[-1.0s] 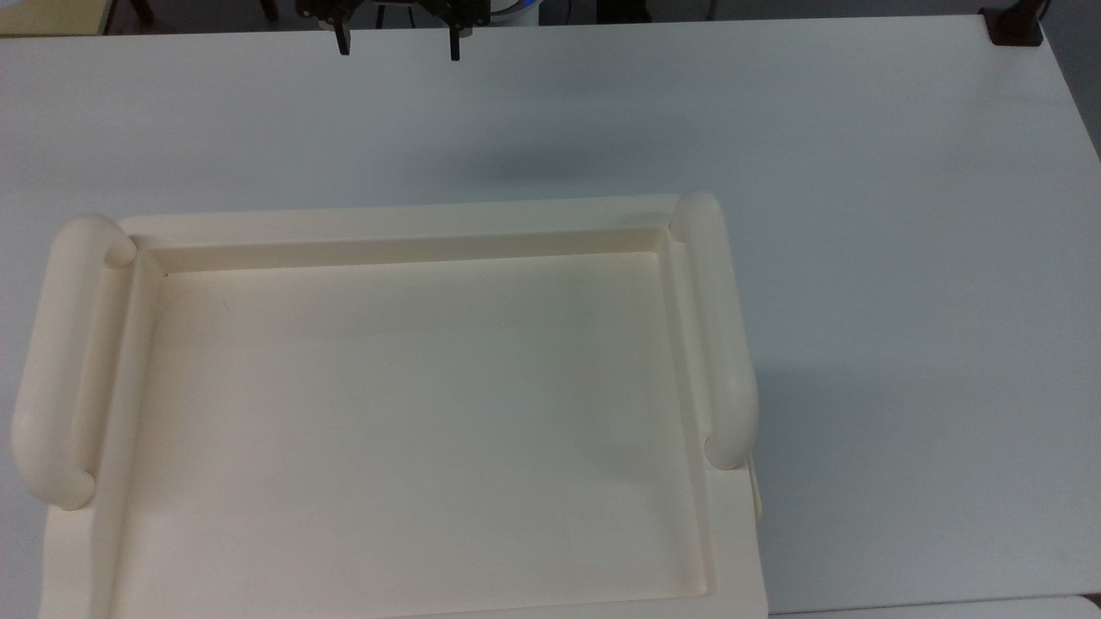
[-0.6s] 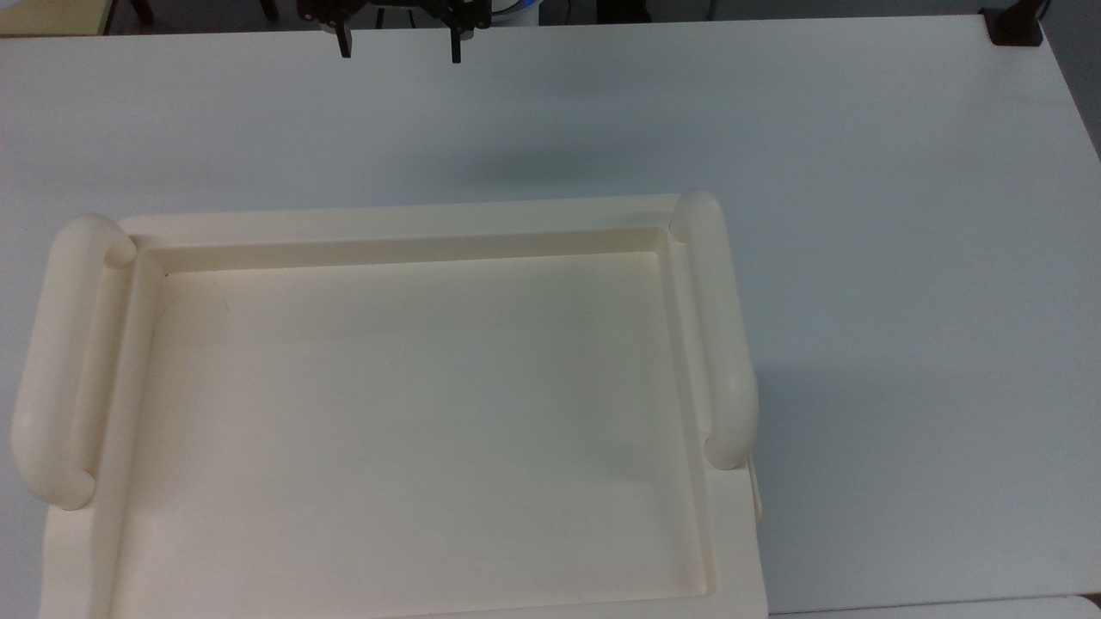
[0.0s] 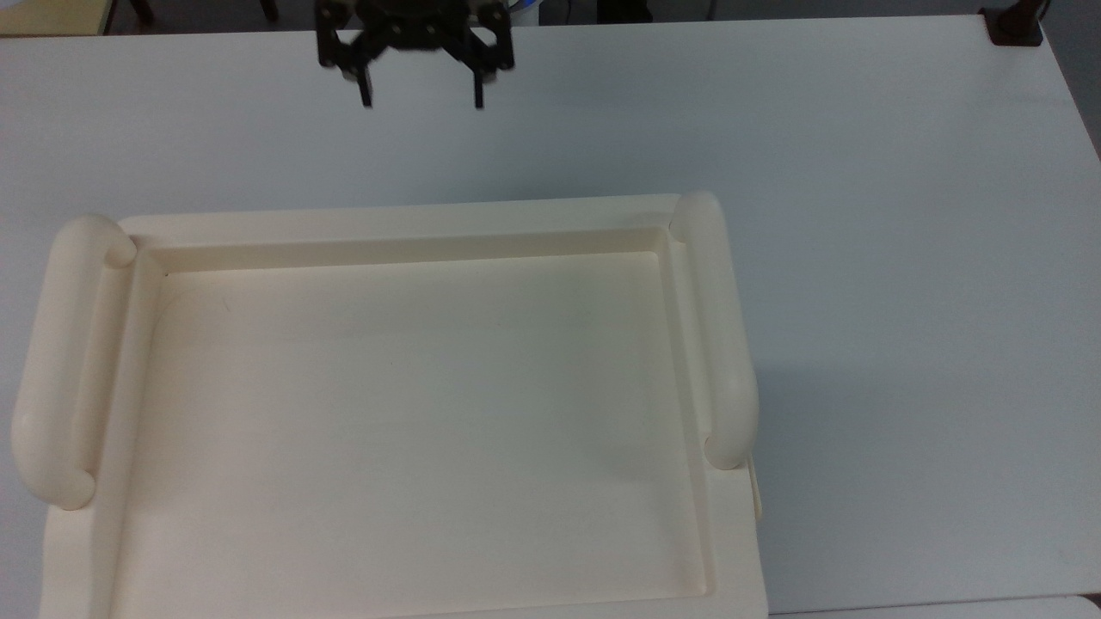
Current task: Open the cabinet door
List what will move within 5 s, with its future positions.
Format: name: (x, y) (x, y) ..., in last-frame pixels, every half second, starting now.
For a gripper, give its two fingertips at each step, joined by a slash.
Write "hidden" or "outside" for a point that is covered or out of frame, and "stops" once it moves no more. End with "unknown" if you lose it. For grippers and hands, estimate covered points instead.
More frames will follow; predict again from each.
cream cabinet door: hidden hidden hidden hidden hidden hidden (382, 200) (365, 181) (362, 179) (290, 172) (206, 159)
gripper: (377, 105)/(478, 106) (476, 230)/(584, 219) (541, 260)/(639, 250) (574, 270)/(604, 268) (580, 269)/(597, 268) (533, 206)/(570, 205) (379, 79)/(485, 83) (346, 2)/(464, 7) (438, 10)/outside (433, 87)/(543, 76) (383, 73)/(486, 68)

